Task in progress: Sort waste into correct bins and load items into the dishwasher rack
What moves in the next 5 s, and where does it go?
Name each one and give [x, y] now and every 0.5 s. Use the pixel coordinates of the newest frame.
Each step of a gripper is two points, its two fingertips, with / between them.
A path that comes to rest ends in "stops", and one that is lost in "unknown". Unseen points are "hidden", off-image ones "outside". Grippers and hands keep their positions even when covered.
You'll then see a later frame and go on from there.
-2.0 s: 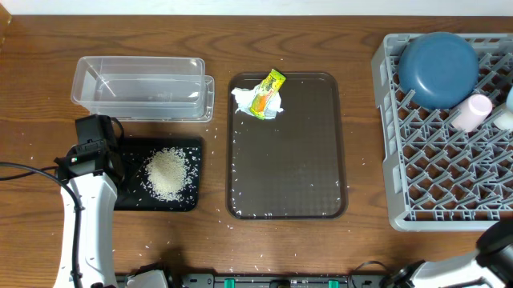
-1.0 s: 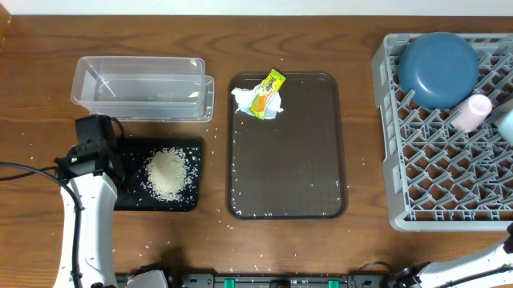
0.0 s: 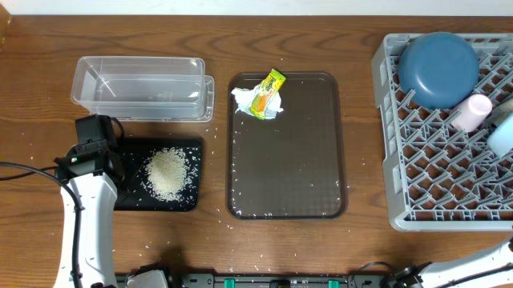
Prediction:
light blue bowl: [506, 136] [509, 149] [507, 160] [507, 161] [508, 163] [509, 165] stops
robot's right gripper: outside outside outside outside outside outside outside [467, 52]/[484, 80] [306, 52]/[343, 52] [267, 73]/[305, 63] [315, 54]/[350, 60]

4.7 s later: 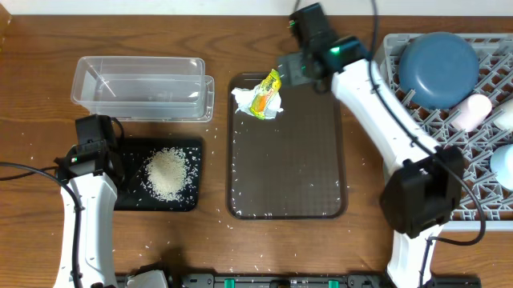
robot's left gripper: [106, 197]/[129, 166] [106, 197]/[129, 166] [106, 197]/[129, 166] [105, 197]/[129, 166] [157, 193]/[177, 162] [233, 145]/[267, 140] [257, 83]/[294, 86] [259, 80]/[292, 82] [260, 90]/[281, 92] [259, 100]/[274, 102] [266, 103]/[266, 103]
robot's right gripper: [291, 68]/[330, 63] [306, 54]/[339, 60] [375, 39]/[413, 52] [453, 45]/[490, 68] [459, 47]/[495, 70] stops

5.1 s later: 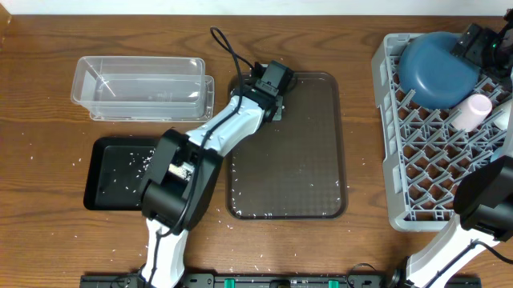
yellow snack wrapper: hidden [243, 51] [188, 61] [154, 87] [155, 100] [155, 100] [155, 100] [155, 100] [155, 100] hidden [152, 100]
crumpled white napkin: hidden [258, 101] [258, 101] [258, 101] [258, 101] [258, 101] [263, 101] [265, 84] [252, 46] [176, 56] hidden
robot's left gripper: [266, 101]/[266, 101] [264, 71]/[265, 71] [172, 63]/[173, 62] [148, 82]/[162, 50] [228, 81]/[260, 71] [252, 86]/[284, 90] [252, 93]/[281, 96] [264, 101]/[265, 101] [236, 49]/[237, 49] [150, 66]/[161, 59] [142, 100]/[161, 89]

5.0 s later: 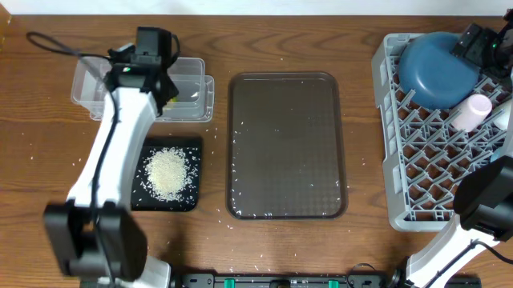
robot's left gripper: [142, 100]/[161, 89] [159, 153]/[183, 142] [158, 194]/[193, 175] [164, 187]/[201, 173] [161, 171]/[198, 173] [146, 162]/[185, 163] [151, 161]/[189, 163] stops

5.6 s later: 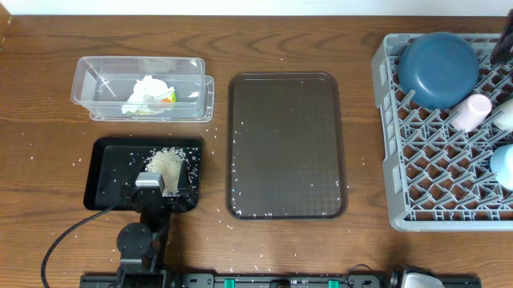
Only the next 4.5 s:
robot's right gripper: [511, 13]/outside [485, 110]/outside [402, 100]/[454, 106] [379, 150]/[421, 151] [369, 160]/[407, 159] [364, 166]/[406, 161] stops

